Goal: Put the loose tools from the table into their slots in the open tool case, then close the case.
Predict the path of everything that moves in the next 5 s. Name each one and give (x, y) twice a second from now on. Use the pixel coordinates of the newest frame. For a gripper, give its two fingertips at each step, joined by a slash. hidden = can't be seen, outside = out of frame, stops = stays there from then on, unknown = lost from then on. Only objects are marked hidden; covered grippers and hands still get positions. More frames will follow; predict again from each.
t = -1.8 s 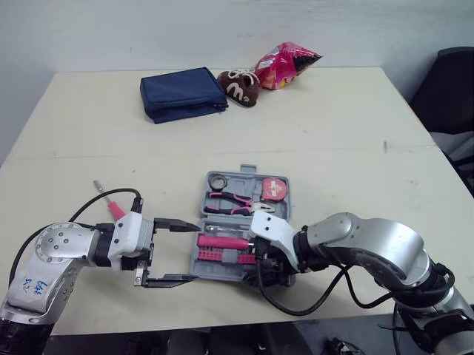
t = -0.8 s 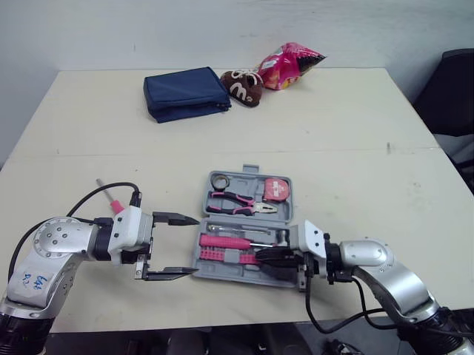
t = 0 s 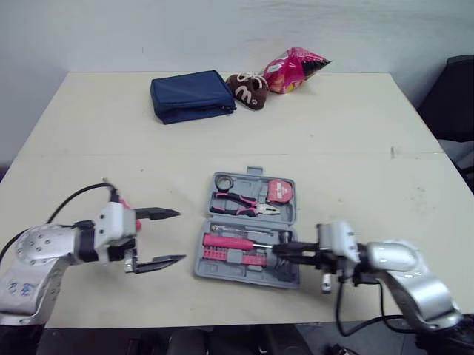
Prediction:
pink-handled screwdriver: (124, 206) (126, 206) (118, 211) (124, 208) (125, 207) (125, 207) (142, 194) (222, 192) (252, 272) stops
left gripper: (181, 214)/(187, 256) (24, 229)/(61, 246) (19, 233)/(58, 243) (81, 225)/(121, 226) (110, 220)/(143, 217) (117, 218)/(139, 213) (136, 204)/(144, 206) (202, 193)/(207, 206) (232, 262)/(230, 273) (232, 262)/(230, 273) (237, 258)/(235, 275)
right gripper: (272, 248)/(276, 254) (449, 219)/(424, 252) (430, 209)/(407, 241) (376, 196)/(360, 235) (348, 192)/(336, 236) (337, 195)/(327, 242) (337, 203)/(328, 250) (344, 209)/(336, 256) (355, 222)/(345, 271) (357, 225)/(346, 274) (359, 226)/(347, 275)

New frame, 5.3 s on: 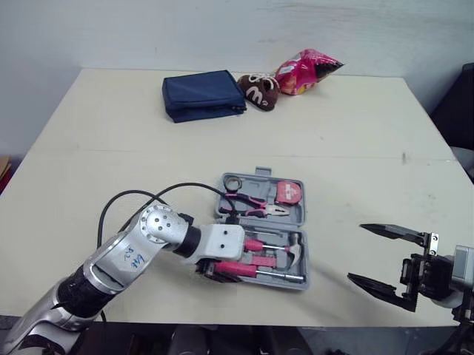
gray plastic tool case: (258, 231) (256, 231) (257, 231) (256, 232) (256, 233) (258, 232) (253, 229) (247, 237) (243, 244) stops
pink-handled screwdriver: (254, 271) (252, 271) (253, 271) (251, 272) (250, 272) (251, 273) (246, 269) (240, 281) (236, 289) stops
pink-handled claw hammer: (260, 246) (258, 246) (259, 246) (258, 247) (258, 247) (259, 247) (254, 244) (247, 253) (244, 261) stops
left gripper: (245, 253)/(242, 280) (249, 257)/(245, 272) (252, 268)/(250, 273) (249, 263)/(247, 267) (230, 246)/(229, 250) (195, 215)/(194, 218) (216, 214)/(216, 217) (209, 224)/(208, 227) (191, 220)/(196, 230) (177, 201)/(193, 220) (192, 205)/(204, 211)
right gripper: (359, 226)/(347, 275) (360, 225)/(348, 274) (361, 226)/(348, 274) (361, 227)/(347, 272) (355, 228)/(342, 263) (324, 233)/(322, 237) (293, 224)/(294, 227) (285, 231)/(287, 234) (302, 228)/(295, 240) (322, 214)/(303, 232) (296, 212)/(282, 216)

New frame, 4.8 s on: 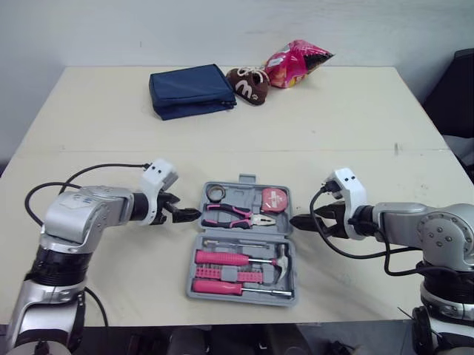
gray plastic tool case: (243, 244) (243, 242) (247, 239) (252, 230) (256, 226) (256, 239) (252, 237) (248, 232) (245, 229) (243, 229) (241, 229)
pink-handled screwdriver: (236, 289) (237, 287) (242, 284) (246, 271) (249, 260) hidden hidden hidden hidden hidden hidden
pink-handled claw hammer: (244, 261) (244, 259) (248, 256) (250, 244) (253, 234) hidden hidden hidden hidden hidden hidden
left gripper: (184, 200)/(201, 214) (201, 210)/(207, 209) (205, 211)/(208, 208) (203, 204)/(205, 207) (198, 198)/(200, 206) (178, 192)/(184, 207) (185, 202)/(189, 214) (198, 215)/(199, 222) (212, 226)/(211, 229) (232, 223)/(232, 226) (253, 219)/(252, 222)
right gripper: (308, 212)/(289, 221) (283, 212)/(276, 211) (285, 211)/(281, 209) (296, 203)/(289, 205) (309, 204)/(301, 211) (331, 243)/(326, 253) (320, 241)/(317, 249) (301, 228)/(299, 233) (284, 220)/(283, 223) (276, 229)/(275, 232) (268, 238)/(267, 241)

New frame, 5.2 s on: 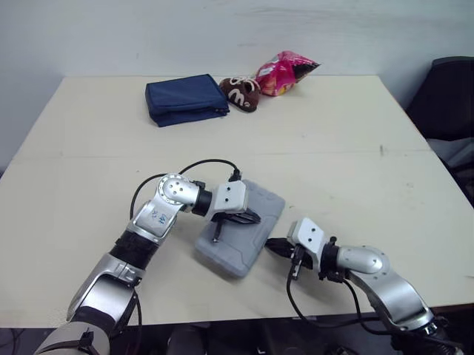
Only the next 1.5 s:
left gripper: (261, 218)/(260, 221) (256, 220)/(255, 223) (226, 220)/(228, 230) (139, 203)/(153, 234)
right gripper: (265, 241)/(264, 245) (263, 239)/(263, 242) (294, 232)/(292, 244) (361, 212)/(352, 254)

